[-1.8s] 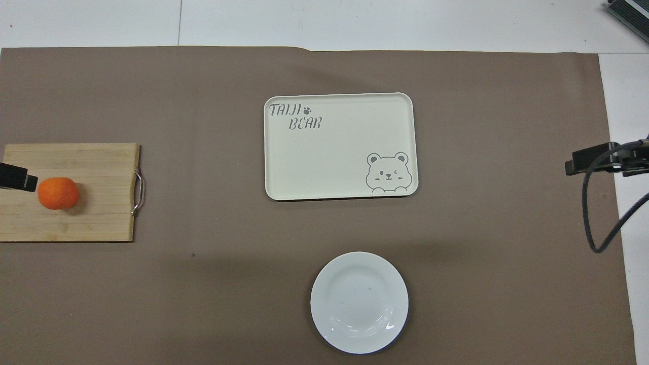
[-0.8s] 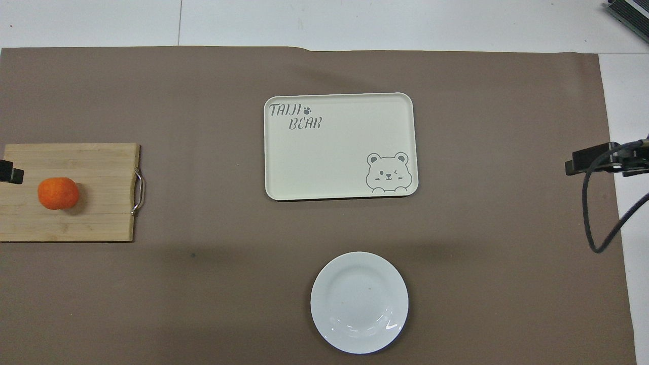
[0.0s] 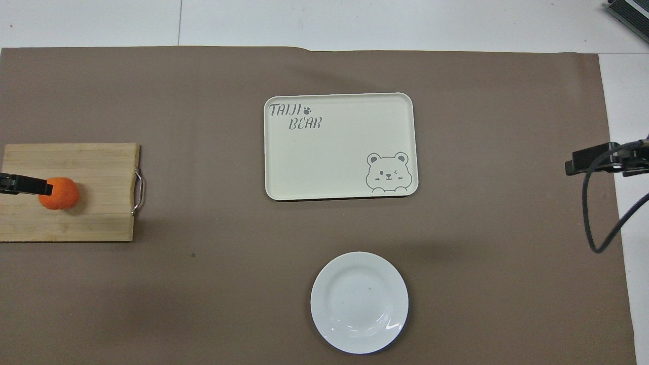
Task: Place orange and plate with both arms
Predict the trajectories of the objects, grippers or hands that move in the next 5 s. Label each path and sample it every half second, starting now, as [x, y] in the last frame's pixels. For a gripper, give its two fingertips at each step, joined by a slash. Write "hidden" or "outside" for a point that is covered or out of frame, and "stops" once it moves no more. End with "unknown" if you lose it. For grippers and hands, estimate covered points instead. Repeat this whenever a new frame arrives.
orange: [58, 193] [58, 193] [58, 193] [59, 193] [58, 193] [63, 185] [116, 184] [241, 227] hidden hidden hidden
robot's left gripper: [43, 190]/outside [56, 192]/[17, 191] [74, 194]/[37, 194] [75, 188]/[38, 189] [73, 188]/[43, 189] [79, 181]/[49, 180] [132, 176]/[100, 174] [262, 207]/[229, 206] [368, 278]/[335, 271] [387, 305]/[357, 296] [385, 291]/[350, 282]

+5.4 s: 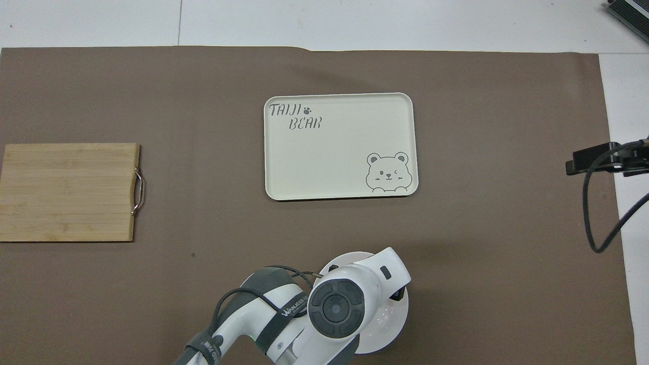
orange: hidden [368, 288] [368, 288] [367, 289] [367, 289] [367, 289] [367, 289] [364, 290] [360, 291] [363, 289] [346, 287]
white round plate: [359, 302] [359, 302] [359, 302] [359, 302] [359, 302] [359, 302] [359, 302] [356, 303] [351, 304] [355, 302] [357, 286]
robot's left gripper: [390, 281]/[351, 271] [344, 225]/[303, 218] [252, 166]/[205, 158] [119, 143]/[62, 131] [23, 173]/outside [18, 186]/outside [11, 186]/outside stops
robot's right gripper: [624, 170]/[571, 168] [615, 179]/[563, 177] [538, 194]/[494, 198] [485, 236]/[448, 241] [450, 256]/[420, 260] [427, 267]/[404, 271] [413, 276]/[397, 280] [397, 283]/[387, 285] [386, 292]/[383, 293] [390, 291]/[388, 291] [397, 281]/[396, 282]

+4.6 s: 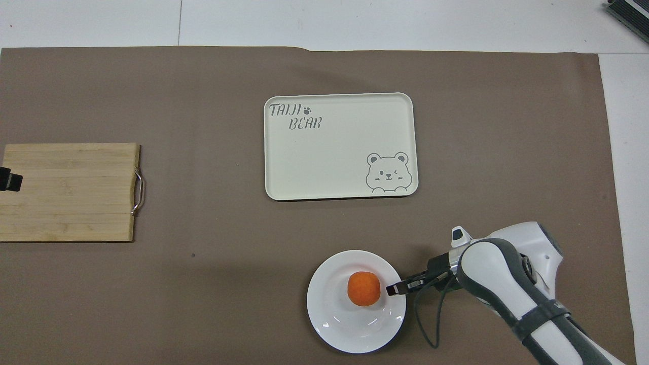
orange: [364, 288] [341, 286] [350, 254] [342, 178] [321, 155] [315, 160] [324, 168] [319, 167] stops
white round plate: [356, 301] [358, 282] [360, 237] [358, 178] [342, 152] [333, 151] stops
robot's right gripper: [391, 290]/[389, 291] [396, 277]/[394, 277] [395, 238]/[394, 239] [395, 182]/[394, 181] [378, 154]/[377, 153] [370, 155]/[365, 152] [399, 143]/[379, 132] [455, 131]/[426, 128] [544, 128]/[508, 129] [586, 138]/[541, 138] [622, 160]/[571, 156]

